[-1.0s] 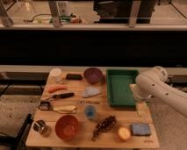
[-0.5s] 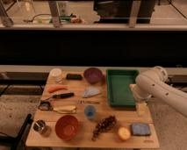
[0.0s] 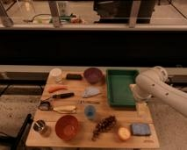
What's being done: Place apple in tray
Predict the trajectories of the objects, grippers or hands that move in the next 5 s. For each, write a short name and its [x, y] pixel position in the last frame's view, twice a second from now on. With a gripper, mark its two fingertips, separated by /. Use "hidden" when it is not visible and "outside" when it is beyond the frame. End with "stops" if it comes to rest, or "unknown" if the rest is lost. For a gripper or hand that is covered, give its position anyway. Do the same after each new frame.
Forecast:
robot's right gripper: [139, 112]/[130, 87] [139, 112]/[130, 87] [139, 112]/[130, 87] [139, 112]/[130, 87] [139, 115]/[131, 94] [137, 115]/[130, 95] [139, 123]/[131, 101] [134, 118]/[127, 98] [132, 128]/[124, 106] [128, 136]/[120, 112] [128, 137]/[121, 113]

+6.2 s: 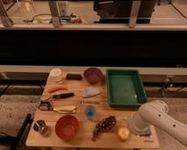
yellow-red apple: [123, 133] [124, 134] [125, 135] [126, 136] [127, 137] [128, 137] [130, 138] [130, 139] [130, 139] [129, 130] [129, 120]
robot's right gripper: [129, 142]/[120, 120] [128, 144]/[118, 121] [130, 145]/[121, 122] [129, 144]/[122, 126] [129, 145]/[122, 128] [130, 145]/[124, 129] [130, 142]/[127, 132] [132, 147]/[127, 132] [130, 139]/[129, 135] [128, 133]/[128, 131] [127, 119]/[127, 117]

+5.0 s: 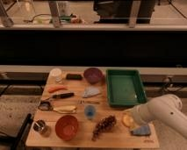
yellow-red apple: [129, 120] [132, 103] [135, 96] stops
robot's right gripper: [127, 119]/[127, 117] [131, 100]/[131, 99] [133, 95]/[133, 94] [133, 95]/[133, 94] [133, 95]/[133, 94] [133, 95]/[133, 94] [133, 95]/[133, 94] [133, 95]/[133, 94] [133, 95]/[133, 94] [133, 95]/[133, 94] [134, 99]/[131, 93]

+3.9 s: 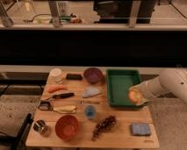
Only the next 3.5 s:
yellow-red apple: [135, 96] [135, 97] [135, 97] [135, 98] [135, 98] [135, 99] [134, 96] [132, 91]
robot's right gripper: [133, 95]/[133, 94] [133, 95]/[133, 94] [134, 98]/[132, 93] [134, 99]/[131, 93] [134, 100]/[131, 94] [134, 99]/[132, 95] [132, 94]/[131, 93] [130, 90]/[129, 89]

